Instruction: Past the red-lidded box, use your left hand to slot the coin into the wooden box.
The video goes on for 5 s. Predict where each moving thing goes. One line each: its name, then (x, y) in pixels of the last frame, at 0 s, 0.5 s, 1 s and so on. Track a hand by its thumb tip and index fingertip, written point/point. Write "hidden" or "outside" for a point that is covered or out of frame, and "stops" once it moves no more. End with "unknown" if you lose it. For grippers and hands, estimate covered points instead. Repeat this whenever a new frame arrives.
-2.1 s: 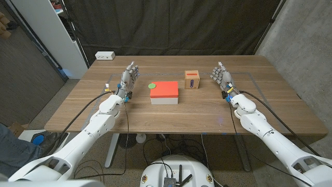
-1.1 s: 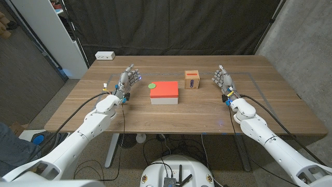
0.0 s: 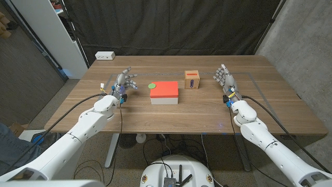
left robot hand: (130, 68)/(136, 75) (132, 74)/(136, 79) (134, 80)/(136, 82) (133, 84)/(135, 85) (133, 87)/(135, 89) (134, 87)/(136, 90) (137, 86)/(138, 89) (140, 85)/(141, 88) (144, 85)/(145, 88) (146, 84)/(147, 87) (148, 84)/(149, 87)
right robot hand: (222, 64)/(218, 69) (224, 66)/(221, 69) (227, 67)/(223, 70) (230, 68)/(226, 71) (232, 67)/(228, 71) (231, 67)/(227, 70) (231, 68)/(227, 71) (232, 68)/(228, 72) (233, 69)/(229, 72) (234, 70)/(231, 73) (236, 71)/(232, 74)

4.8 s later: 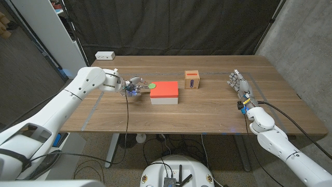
green coin: (152, 86) (152, 86) (152, 86) (152, 86) (152, 86) (152, 87) (151, 87) (150, 82) (149, 78) (151, 72) (154, 67)
left robot hand: (147, 84)/(149, 87) (148, 84)/(149, 87) (149, 84)/(150, 87) (149, 85)/(150, 87) (150, 86)/(151, 88) (150, 86)/(151, 88) (148, 86)/(149, 87) (147, 82)/(148, 83) (146, 77)/(147, 78) (147, 72)/(148, 73) (151, 66)/(151, 67)
right robot hand: (236, 70)/(231, 74) (236, 71)/(232, 75) (237, 72)/(233, 76) (238, 73)/(234, 77) (239, 75)/(235, 78) (240, 76)/(235, 79) (238, 75)/(233, 78) stops

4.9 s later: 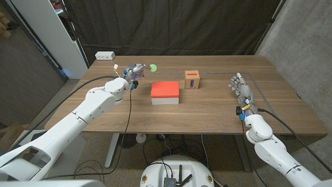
green coin: (153, 68) (156, 62) (161, 58) (168, 56) (174, 56) (180, 57) (185, 59) (188, 61) (190, 64) (191, 66) (191, 69)
left robot hand: (150, 67)/(150, 68) (154, 61)/(154, 61) (158, 57)/(159, 57) (165, 55)/(166, 54) (172, 55)/(173, 54) (178, 56)/(179, 55) (184, 57)/(185, 56) (189, 59)/(189, 58) (191, 62)/(190, 60) (192, 64)/(191, 63) (192, 66)/(191, 65)
right robot hand: (238, 73)/(234, 77) (239, 73)/(234, 77) (240, 74)/(236, 78) (241, 75)/(237, 79) (242, 76)/(237, 80) (244, 78)/(239, 81) (247, 79)/(241, 82) (248, 80)/(242, 83) (250, 81)/(243, 84) stops

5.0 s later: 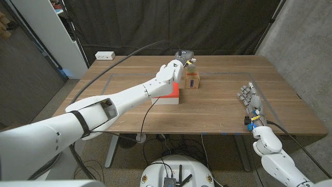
left robot hand: (192, 66)/(191, 65) (192, 68)/(191, 66) (192, 69)/(191, 67) (192, 70)/(191, 68) (192, 70)/(191, 69) (192, 71)/(191, 69) (192, 72)/(191, 70) (192, 72)/(191, 71) (193, 74)/(192, 72) (192, 74)/(193, 72) (192, 72)/(193, 69)

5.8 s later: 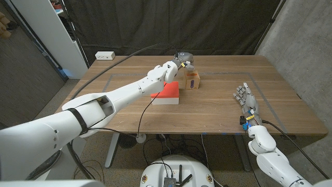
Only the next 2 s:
left robot hand: (191, 69)/(192, 65) (189, 63)/(189, 59) (182, 61)/(182, 57) (174, 64)/(172, 59) (166, 68)/(162, 61)
right robot hand: (244, 83)/(240, 87) (244, 81)/(239, 85) (240, 78)/(235, 82) (234, 77)/(230, 80) (228, 76)/(225, 79)

